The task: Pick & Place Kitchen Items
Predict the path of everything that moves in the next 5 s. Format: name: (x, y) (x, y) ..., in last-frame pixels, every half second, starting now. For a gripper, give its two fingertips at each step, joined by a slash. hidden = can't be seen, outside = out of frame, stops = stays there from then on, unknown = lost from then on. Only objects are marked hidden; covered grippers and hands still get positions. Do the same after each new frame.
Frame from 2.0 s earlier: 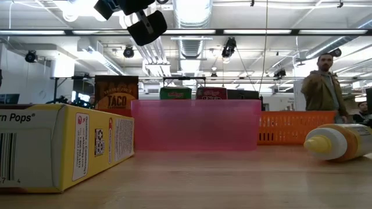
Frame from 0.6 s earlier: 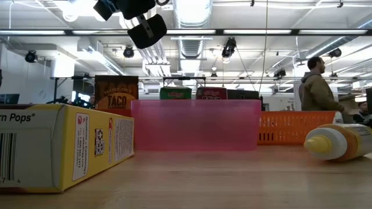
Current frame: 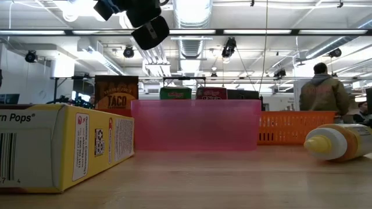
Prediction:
small tube with red cap: hidden (220, 26) (264, 54) (283, 84) (285, 94) (284, 100) (283, 106) hidden hidden hidden hidden
robot's left gripper: outside (153, 23)/(147, 5) (153, 20)/(149, 4) stops
robot's right gripper: outside (226, 17)/(221, 20) (269, 47)/(267, 48) (285, 83)/(283, 84) (279, 91)/(278, 92) (279, 96)/(278, 97) (281, 103)/(280, 104) (283, 122)/(281, 122) (276, 124)/(275, 124) (278, 127)/(277, 127) (278, 127)/(276, 126)

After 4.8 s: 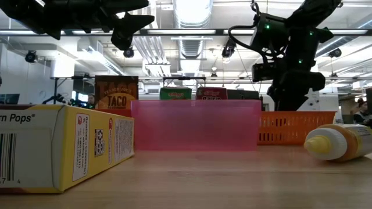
robot's left gripper: (153, 20)/(148, 5) (153, 20)/(148, 5) (152, 26)/(147, 9) (123, 44)/(115, 29) (79, 31)/(57, 16) (29, 79)/outside outside outside outside outside (36, 57)/(11, 46)
robot's right gripper: (278, 127)/(276, 126) (275, 114)/(272, 115) (266, 67)/(264, 69) (258, 57)/(258, 57) (255, 64)/(255, 64) (254, 64)/(254, 64) (254, 64)/(254, 64) (254, 64)/(254, 64) (254, 64)/(254, 64) (254, 64)/(254, 64) (245, 39)/(245, 39)

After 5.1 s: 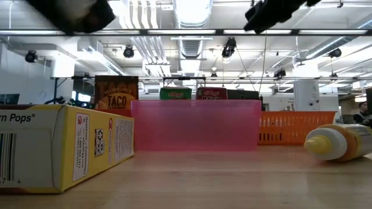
slim dark item: (74, 8) (163, 10) (217, 8) (238, 4) (246, 3) (253, 2) (254, 2) (258, 13) (272, 51) (288, 95) (293, 117)
robot's left gripper: (76, 33)/(60, 21) (172, 39)/(174, 33) (208, 22)/(210, 16) (233, 23)/(236, 19) (240, 23)/(244, 18) (243, 19)/(247, 15) (243, 19)/(247, 15) (236, 27)/(240, 23) (209, 27)/(213, 22) (199, 23)/(203, 16) (197, 24)/(201, 17)
robot's right gripper: (245, 31)/(245, 31) (247, 13)/(247, 13) outside outside/(252, 8) outside/(253, 10) (255, 5)/(250, 12) (252, 6)/(250, 9) (255, 10)/(253, 13) (277, 61)/(274, 62) (288, 96)/(287, 96) (293, 115)/(293, 115)

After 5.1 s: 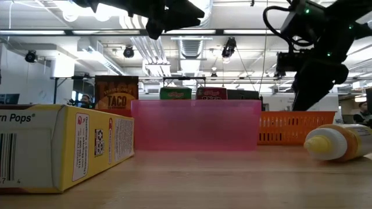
robot's left gripper: (197, 24)/(201, 17) (196, 22)/(200, 15) (198, 17)/(201, 9) (198, 16)/(202, 8) (198, 16)/(202, 8) (198, 16)/(202, 9) (179, 17)/(181, 9) (166, 27)/(168, 19) (160, 29)/(161, 20) stops
robot's right gripper: (293, 118)/(292, 118) (290, 121)/(290, 122) (291, 122)/(291, 122) (290, 133)/(290, 133) (287, 127)/(286, 127) (291, 123)/(289, 123) (288, 96)/(288, 96) (287, 92)/(295, 95) (272, 94)/(284, 95) (273, 103)/(287, 103) (260, 98)/(276, 100)

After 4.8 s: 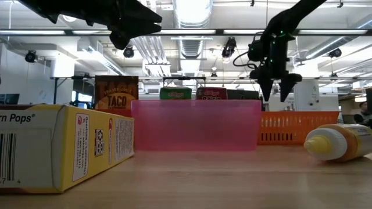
robot's right gripper: (267, 100)/(282, 101) (261, 98)/(276, 99) (251, 94)/(266, 99) (247, 93)/(262, 98) (262, 102)/(278, 104) (284, 117)/(302, 116) (281, 120)/(301, 121) stops

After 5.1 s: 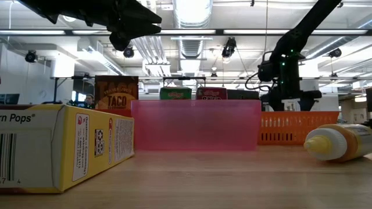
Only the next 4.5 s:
small red and white box: hidden hidden hidden hidden hidden hidden (292, 117) (282, 75) (274, 36) (264, 23)
robot's left gripper: (159, 31)/(160, 22) (159, 31)/(160, 22) (159, 31)/(160, 21) (159, 31)/(159, 22) (159, 31)/(159, 22) (159, 31)/(159, 22) (159, 32)/(159, 23) (160, 29)/(160, 20) (178, 13)/(180, 1) outside
robot's right gripper: (282, 123)/(303, 120) (284, 126)/(305, 124) (284, 131)/(306, 128) (285, 134)/(307, 131) (284, 135)/(305, 133) (285, 135)/(303, 133) (284, 126)/(300, 125) (275, 80)/(287, 85) (269, 34)/(271, 44) (266, 39)/(263, 40)

